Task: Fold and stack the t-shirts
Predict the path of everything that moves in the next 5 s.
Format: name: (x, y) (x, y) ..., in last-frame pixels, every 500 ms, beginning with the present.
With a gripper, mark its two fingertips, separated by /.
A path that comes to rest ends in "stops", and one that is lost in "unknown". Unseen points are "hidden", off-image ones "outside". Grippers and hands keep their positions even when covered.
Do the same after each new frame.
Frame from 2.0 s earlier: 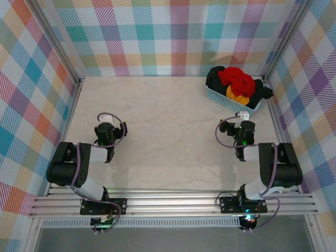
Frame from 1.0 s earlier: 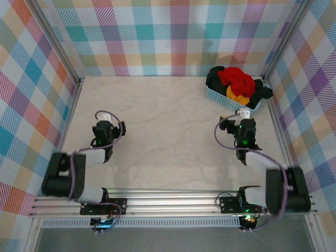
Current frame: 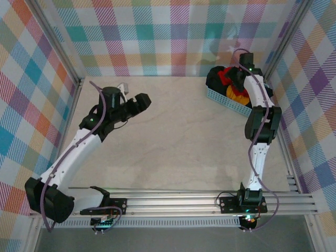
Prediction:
red t-shirt: (237, 82) (236, 82) (219, 68) (188, 89) (163, 134) (164, 139) (164, 139) (164, 139) (161, 125) (165, 118) (166, 130)
robot's left gripper: (137, 107)/(149, 100) (136, 111)/(148, 104) (135, 111)/(146, 103) (125, 109)/(137, 100) (121, 122)/(134, 114) (140, 146)/(154, 143) (148, 151)/(165, 151) (153, 142)/(153, 142) (129, 113)/(129, 113) (114, 97)/(114, 97) (111, 118)/(111, 118)
robot's right gripper: (229, 76)/(238, 86) (235, 84)/(235, 84) (231, 33)/(231, 33) (194, 53)/(194, 53) (138, 139)/(145, 139) (196, 129)/(206, 134) (198, 135)/(205, 143) (196, 132)/(199, 136) (203, 105)/(203, 105) (213, 83)/(213, 83) (208, 103)/(209, 103)

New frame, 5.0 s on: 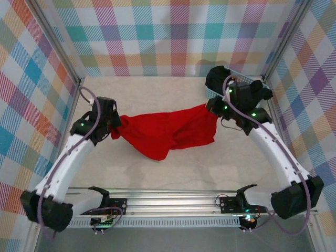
red t-shirt: (166, 130) (161, 141) (163, 141) (161, 134) (159, 127) (156, 121) (156, 117) (156, 116) (157, 117) (158, 118) (151, 122)
robot's left gripper: (111, 118)/(111, 118) (128, 150)/(141, 147) (152, 165)/(163, 166) (149, 158)/(149, 158) (121, 142)/(121, 142) (90, 88)/(90, 88) (81, 32)/(81, 31) (110, 65)/(117, 59) (130, 123)/(137, 117) (123, 151)/(127, 144) (101, 142)/(106, 135)
robot's right gripper: (208, 104)/(208, 104) (203, 144)/(204, 144) (207, 141)/(214, 147) (206, 151)/(212, 160) (204, 145)/(204, 145) (216, 91)/(216, 91) (213, 59)/(213, 59) (194, 76)/(199, 81) (200, 108)/(206, 112) (200, 126)/(205, 129) (191, 141)/(197, 144)

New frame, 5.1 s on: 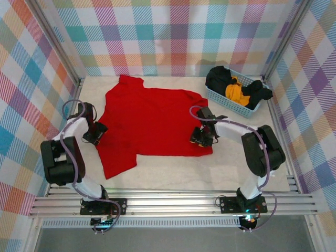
red t-shirt: (150, 123) (148, 124) (140, 128) (135, 131) stops
robot's left gripper: (99, 141)/(105, 133) (120, 136)/(126, 129) (100, 148)/(103, 140) (110, 131)/(116, 123) (129, 132)/(135, 125) (129, 131)/(135, 124) (129, 132)/(135, 127) stops
robot's right gripper: (193, 141)/(198, 144) (188, 122)/(193, 123) (172, 137)/(177, 139) (192, 112)/(200, 117) (187, 109)/(191, 114) (192, 107)/(192, 107) (200, 92)/(203, 96) (199, 102)/(203, 107) (195, 104)/(198, 109) (197, 105)/(197, 105) (200, 99)/(200, 100)

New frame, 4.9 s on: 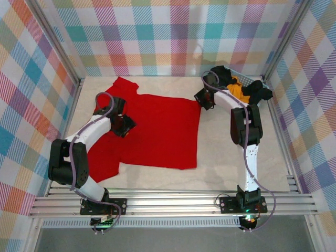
red t-shirt: (137, 130) (139, 129) (139, 129) (139, 129) (146, 126) (151, 124) (151, 124) (151, 124) (151, 124) (151, 124) (154, 127)
robot's left gripper: (128, 132)/(133, 127) (128, 134)/(133, 129) (116, 136)/(122, 130) (116, 137)/(122, 132) (130, 133)/(137, 127) (108, 177)/(114, 170) (113, 186)/(118, 178) (115, 174)/(115, 174) (115, 168)/(115, 168) (114, 165)/(114, 165) (114, 163)/(114, 163)
robot's right gripper: (199, 102)/(200, 102) (203, 96)/(204, 97) (202, 101)/(207, 105) (178, 124)/(182, 127) (189, 108)/(194, 112) (177, 119)/(185, 122) (179, 130)/(187, 133) (209, 145)/(216, 150) (211, 147)/(215, 151) (213, 148)/(213, 148) (217, 154)/(217, 154)

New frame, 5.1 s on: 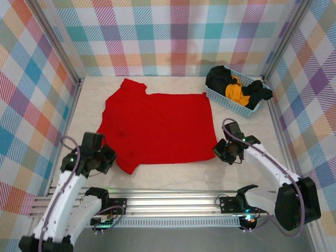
red t-shirt: (155, 128) (154, 120) (153, 117) stops
robot's left gripper: (115, 158)/(115, 158) (119, 125)/(119, 125) (114, 119)/(114, 119) (113, 116)/(113, 116) (116, 113)/(116, 113) (118, 111)/(118, 111) (119, 110)/(123, 107) (123, 126)/(129, 119) (130, 134)/(134, 128) (137, 117)/(137, 117) (145, 118)/(145, 118)
robot's right gripper: (217, 155)/(217, 155) (217, 137)/(217, 137) (214, 127)/(214, 127) (213, 127)/(213, 127) (212, 126)/(212, 126) (213, 127)/(213, 127) (210, 121)/(213, 125) (196, 117)/(202, 122) (195, 120)/(201, 125) stops

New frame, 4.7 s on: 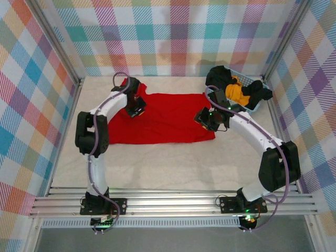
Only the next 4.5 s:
robot's left gripper: (142, 113)/(142, 113) (146, 119)/(146, 119) (132, 118)/(144, 112) (129, 129)/(135, 125) (131, 126)/(138, 121) (135, 125)/(143, 121) (127, 126)/(132, 123) (117, 123)/(117, 123) (128, 113)/(135, 109) (132, 123)/(137, 121)
robot's right gripper: (196, 120)/(202, 124) (197, 121)/(202, 125) (215, 135)/(218, 139) (212, 134)/(214, 137) (210, 125)/(212, 128) (210, 126)/(212, 129) (210, 125)/(210, 125) (211, 114)/(211, 114) (210, 118)/(211, 120) (213, 128)/(217, 132)

